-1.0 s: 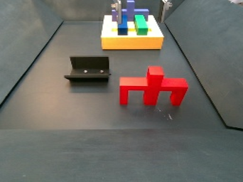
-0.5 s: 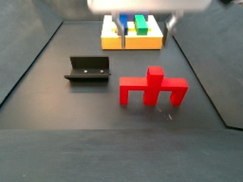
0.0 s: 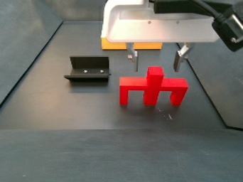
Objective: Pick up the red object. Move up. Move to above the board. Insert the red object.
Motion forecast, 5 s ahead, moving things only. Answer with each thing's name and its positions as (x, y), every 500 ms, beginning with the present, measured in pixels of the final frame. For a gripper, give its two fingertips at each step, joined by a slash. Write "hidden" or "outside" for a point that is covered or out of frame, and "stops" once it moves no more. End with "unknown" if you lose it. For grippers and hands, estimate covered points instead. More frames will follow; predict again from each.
red three-legged block: (153, 86) (153, 86) (155, 86) (157, 86) (158, 85) (157, 82) (161, 65) (170, 27) (169, 0) hidden hidden
gripper: (136, 68)/(173, 69) (137, 74)/(174, 74) (138, 75)/(174, 75) (150, 75)/(167, 74) (151, 74)/(167, 74) (149, 73)/(165, 73) (152, 56)/(170, 56) outside outside outside outside

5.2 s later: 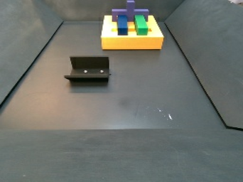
red three-legged block: hidden (134, 0) (134, 5) (134, 8) (134, 10) (134, 12) (132, 15) (132, 17) (133, 17) (132, 18) (131, 23)
gripper: outside outside outside outside outside outside (127, 3)/(137, 2) (127, 4)/(137, 4) (128, 5)/(138, 5) (126, 6)/(137, 6) (126, 12)/(135, 12)

